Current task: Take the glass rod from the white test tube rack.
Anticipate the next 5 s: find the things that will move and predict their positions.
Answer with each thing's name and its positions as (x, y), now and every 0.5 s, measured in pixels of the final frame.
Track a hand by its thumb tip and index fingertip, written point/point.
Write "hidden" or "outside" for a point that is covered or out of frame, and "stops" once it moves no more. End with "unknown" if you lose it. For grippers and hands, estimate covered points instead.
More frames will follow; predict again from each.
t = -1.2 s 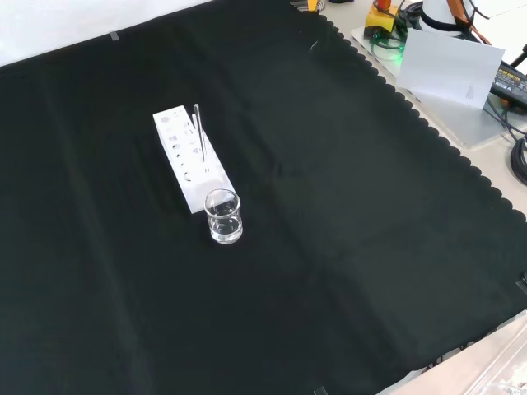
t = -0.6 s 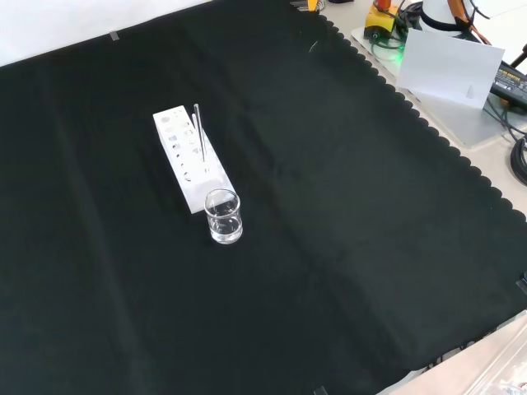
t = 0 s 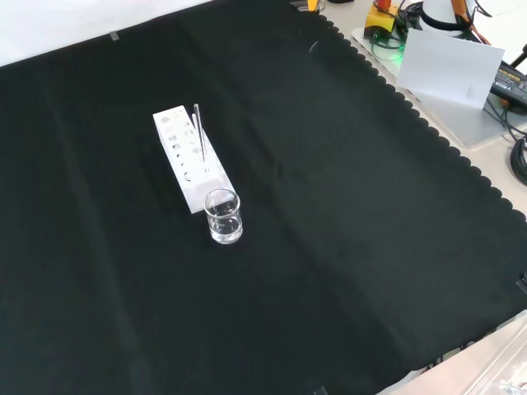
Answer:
white robot hand: outside outside outside outside (265, 23)/(195, 6) (246, 55)/(177, 40) (229, 83)/(165, 74) (213, 104)/(152, 97) (204, 110)/(149, 105) (206, 113)/(161, 109) (208, 115)/(172, 112)

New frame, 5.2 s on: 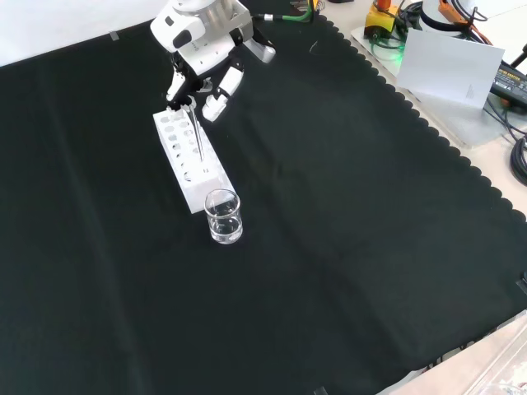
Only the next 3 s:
thin glass rod: (199, 147) (199, 147) (199, 147) (199, 144) (200, 132) (205, 117) (208, 107)
white robot hand: (209, 116)/(177, 114) (206, 117)/(180, 115) (203, 117)/(183, 117) (200, 115)/(186, 116) (202, 102)/(188, 104) (209, 85)/(195, 89) (213, 73)/(198, 77)

